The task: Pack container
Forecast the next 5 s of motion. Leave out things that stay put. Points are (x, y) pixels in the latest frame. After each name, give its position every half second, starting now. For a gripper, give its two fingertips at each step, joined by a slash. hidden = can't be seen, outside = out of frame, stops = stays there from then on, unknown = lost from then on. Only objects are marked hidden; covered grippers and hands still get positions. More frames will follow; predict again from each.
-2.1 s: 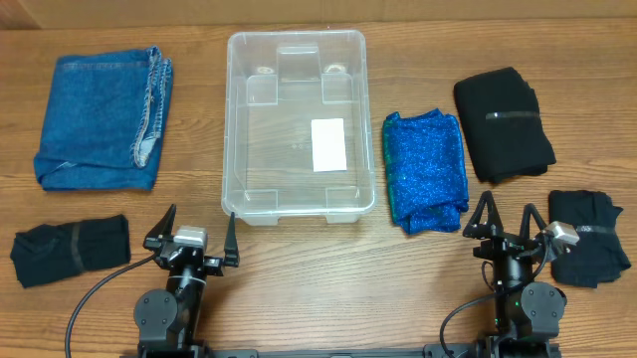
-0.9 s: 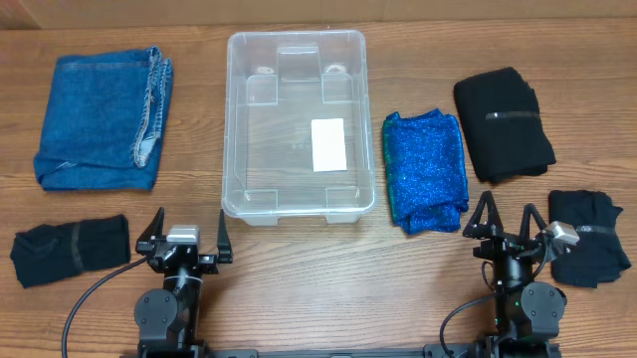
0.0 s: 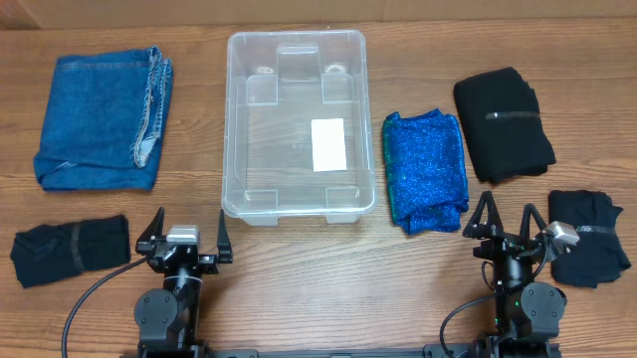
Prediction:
blue sequined garment: (426, 171) (426, 171) (426, 171) (426, 171) (426, 171) (426, 171) (429, 170) (444, 130) (410, 75) (336, 46) (300, 48)
robot's right gripper: (483, 194)/(526, 207) (482, 194)/(525, 207) (459, 161)/(511, 165) (438, 148)/(483, 144) (434, 147)/(475, 145) (426, 158)/(461, 157) (433, 160)/(439, 161) (456, 101)/(462, 102) (402, 75)/(407, 70) (331, 40)/(334, 32) (298, 46)/(298, 38)

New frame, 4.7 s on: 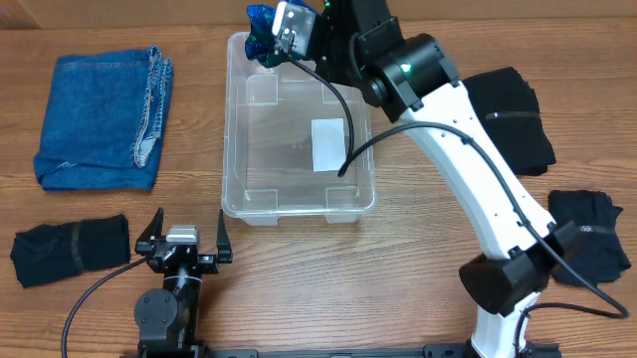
blue sequined garment: (314, 40) (294, 52) (289, 63) (294, 76) (297, 83) (297, 84) (297, 85) (297, 86) (297, 86) (297, 87) (297, 92)
robot's right gripper: (324, 41)/(325, 33) (290, 44)/(289, 36) (287, 55)/(286, 45) (291, 58)/(297, 16) (292, 53)/(296, 50) (312, 68)/(315, 66) (308, 50)/(310, 49) (303, 76)/(304, 75) (307, 94)/(309, 93) (305, 81)/(305, 81) (286, 58)/(286, 58)

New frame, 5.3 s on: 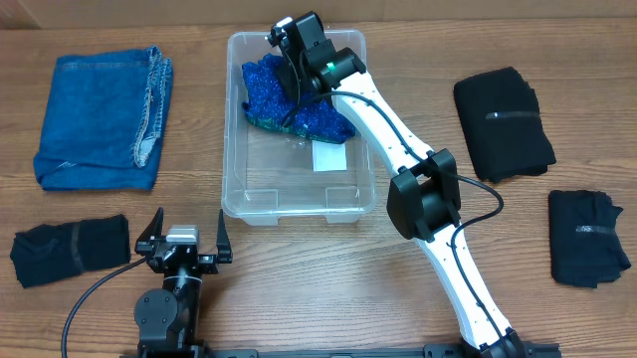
large folded black garment: (504, 124) (504, 124) (504, 124) (504, 124) (502, 124) (499, 124) (479, 123) (479, 121) (485, 120) (485, 120) (464, 129)
robot's right gripper: (292, 73)/(292, 73) (299, 34)/(346, 4) (574, 32)/(631, 54) (543, 121)/(579, 141) (520, 126)/(550, 137) (513, 133)/(534, 141) (489, 138)/(493, 140) (486, 126)/(507, 136) (505, 127)/(530, 137) (498, 130)/(522, 139) (484, 138)/(485, 139)

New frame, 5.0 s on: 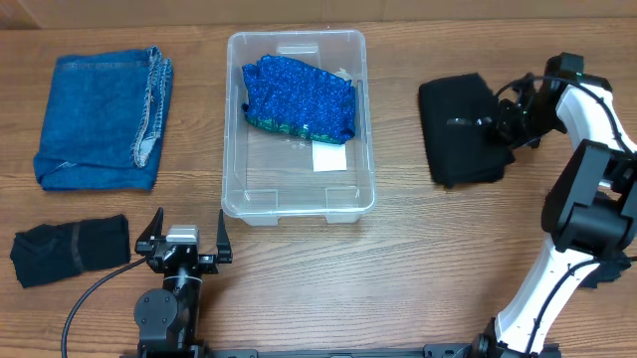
large folded black garment: (464, 129) (466, 101) (362, 68) (322, 108) (292, 145) (297, 161) (300, 171) stops
robot's right gripper: (484, 138)/(485, 139) (479, 87)/(481, 88) (385, 61)/(387, 61) (344, 101)/(345, 99) (301, 140)/(302, 137) (301, 168)/(306, 145) (306, 143)/(330, 107) (420, 69)/(471, 72) outside (582, 200)/(617, 242) (569, 185)/(609, 215)

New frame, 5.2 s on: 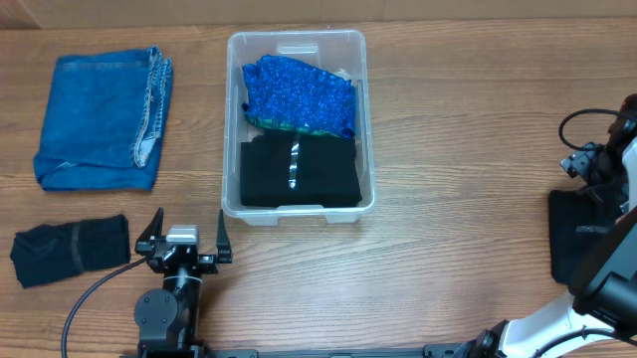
small folded black garment: (587, 238) (587, 238) (585, 237) (566, 210) (483, 88) (357, 35) (338, 57) (318, 79) (307, 92) stops
robot's right gripper: (573, 181)/(608, 214) (566, 179)/(591, 212) (565, 199)/(575, 212) (557, 192)/(558, 193) (492, 74)/(493, 74) (360, 32)/(361, 32) (323, 41)/(324, 41) (293, 66)/(316, 61) (299, 70)/(306, 69) (286, 94)/(298, 91) outside

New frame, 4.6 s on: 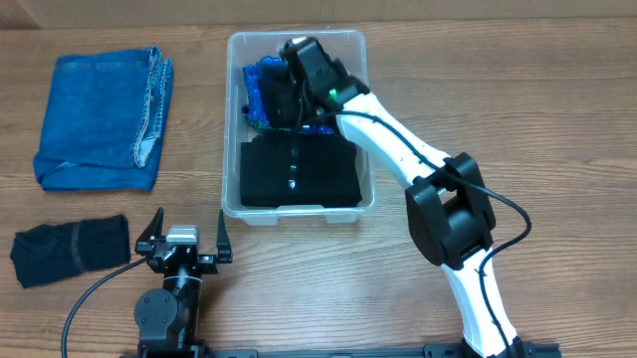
narrow folded black garment: (71, 251) (71, 251) (71, 251) (71, 251) (71, 251) (71, 251) (71, 251) (71, 251) (71, 251) (71, 251) (83, 237)
robot's left gripper: (165, 210)/(220, 211) (165, 210)/(220, 211) (165, 210)/(220, 211) (180, 221)/(229, 219) (185, 226)/(236, 224) (150, 273)/(192, 235) (80, 243)/(129, 205) (91, 237)/(145, 223) (102, 220)/(151, 209) (97, 235)/(143, 222) (107, 249)/(108, 248)
robot's right gripper: (280, 94)/(306, 86) outside (567, 46)/(617, 83) (574, 52)/(623, 90) stops

